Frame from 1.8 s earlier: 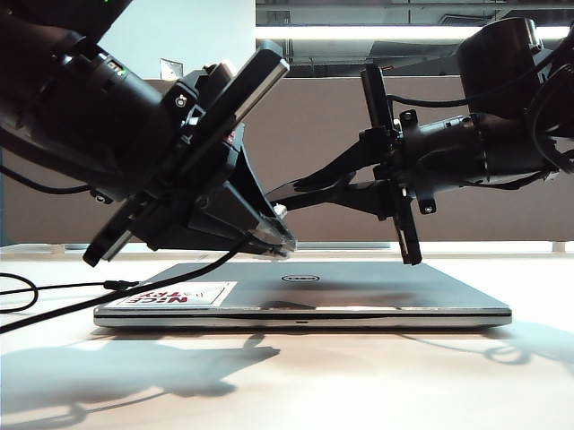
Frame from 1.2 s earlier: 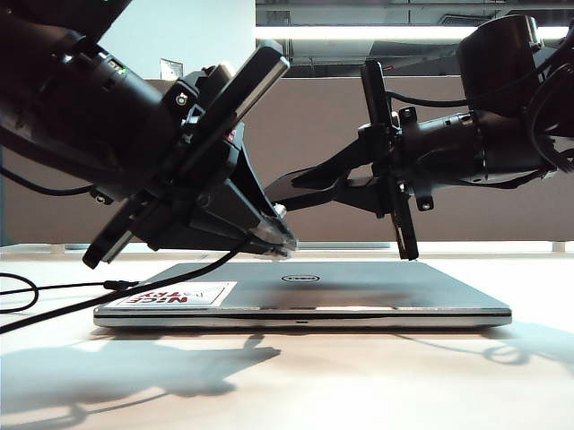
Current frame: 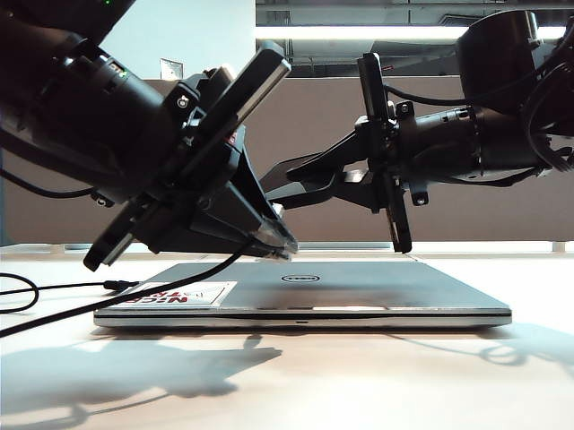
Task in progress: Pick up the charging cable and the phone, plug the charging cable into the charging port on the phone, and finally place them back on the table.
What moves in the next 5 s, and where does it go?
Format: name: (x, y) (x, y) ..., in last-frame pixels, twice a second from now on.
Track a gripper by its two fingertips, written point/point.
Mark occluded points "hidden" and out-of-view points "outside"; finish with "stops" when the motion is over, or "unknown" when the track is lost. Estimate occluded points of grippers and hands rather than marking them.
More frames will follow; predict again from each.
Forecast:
black phone: (284, 186) (284, 186) (284, 185) (285, 185) (290, 186) (311, 189) (364, 189) (454, 187) (527, 204) (529, 252) (524, 277)
black charging cable: (117, 300) (117, 300) (117, 300) (117, 305) (119, 314) (127, 312) (153, 315) (208, 342) (261, 376) (264, 389) (265, 391)
robot's left gripper: (289, 251)/(292, 248) (290, 250)/(293, 248) (290, 249)/(293, 246) (287, 249)/(300, 237) (282, 252)/(306, 232) (281, 244)/(315, 213) (296, 155)/(299, 151) (256, 127)/(258, 126) (237, 115)/(238, 114) (235, 122)/(236, 121) (235, 122)/(236, 121)
robot's right gripper: (288, 174)/(290, 182) (287, 174)/(288, 181) (286, 174)/(288, 181) (286, 174)/(288, 182) (286, 176)/(288, 183) (314, 180)/(316, 186) (360, 181)/(362, 187) (461, 186)/(465, 192) (521, 203)/(526, 208) (523, 253)/(528, 258) (515, 273)/(524, 281)

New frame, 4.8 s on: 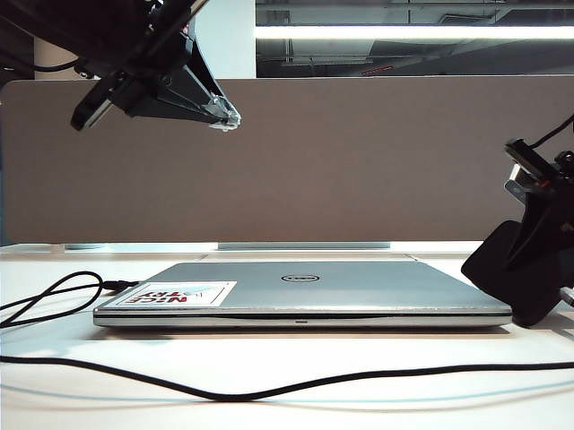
black phone: (518, 273) (529, 285) (524, 297) stops
robot's left gripper: (235, 122)/(236, 121) (235, 122)/(236, 121) (209, 94)/(211, 93) (113, 87)/(115, 85) (99, 37)/(101, 35) outside outside outside outside outside outside
robot's right gripper: (514, 273)/(520, 278) (514, 249)/(542, 265) (557, 160)/(560, 161) outside outside outside outside stops

